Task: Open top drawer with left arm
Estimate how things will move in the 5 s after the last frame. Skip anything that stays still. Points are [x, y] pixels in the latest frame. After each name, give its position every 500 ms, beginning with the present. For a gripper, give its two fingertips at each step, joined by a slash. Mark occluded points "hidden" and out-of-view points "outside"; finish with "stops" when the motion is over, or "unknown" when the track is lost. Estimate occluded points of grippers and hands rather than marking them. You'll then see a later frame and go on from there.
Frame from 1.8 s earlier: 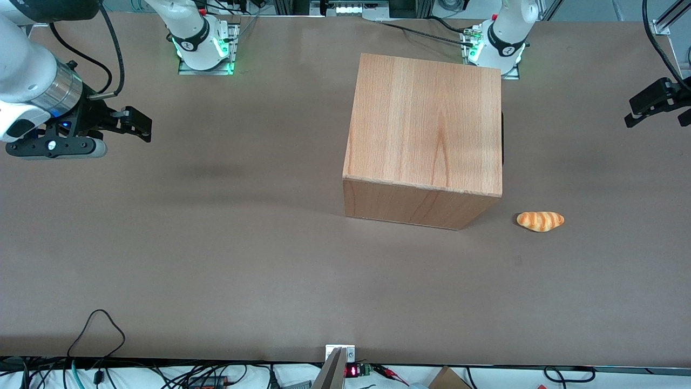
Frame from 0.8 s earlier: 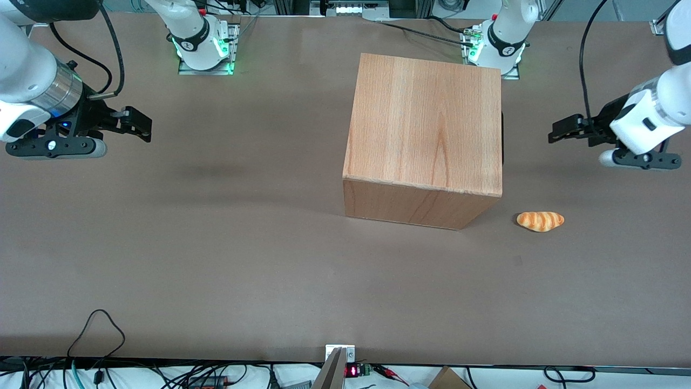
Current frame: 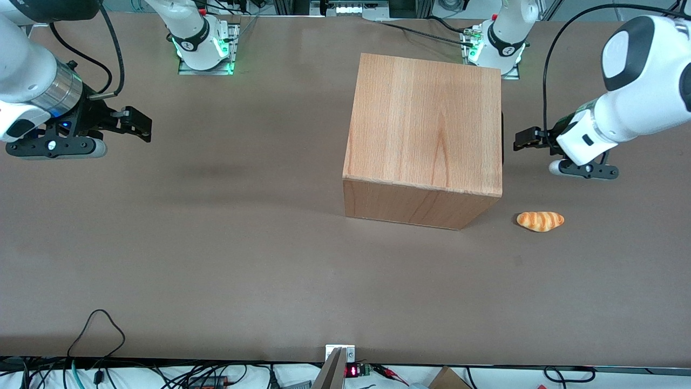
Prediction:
wooden top drawer with black handle: [438, 142] [438, 142] [438, 142] [438, 142] [438, 142] [443, 142] [448, 142] [457, 143] [469, 145] [481, 146] [491, 147]
right gripper: [514, 147]/[516, 136] [501, 147]/[503, 136] [501, 146]/[503, 136] [501, 144]/[502, 135] [501, 143]/[502, 135] [505, 145]/[506, 137] [510, 147]/[511, 140] [519, 149]/[520, 142] [532, 151]/[533, 144] [544, 154]/[545, 147] [555, 155]/[556, 149]

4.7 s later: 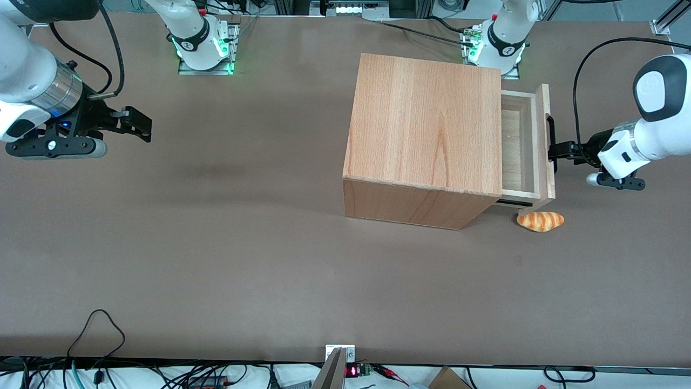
wooden top drawer with black handle: [486, 147] [495, 148] [504, 149] [513, 149] [522, 150] stops
right gripper: [550, 155]/[551, 148] [559, 156]/[560, 149] [569, 157]/[570, 151] [578, 158]/[579, 151] [588, 159]/[589, 151] [593, 159]/[595, 151] [601, 155]/[612, 146] [623, 151]/[635, 138] [625, 150]/[635, 135] [613, 150]/[619, 133] [613, 136]/[617, 118]

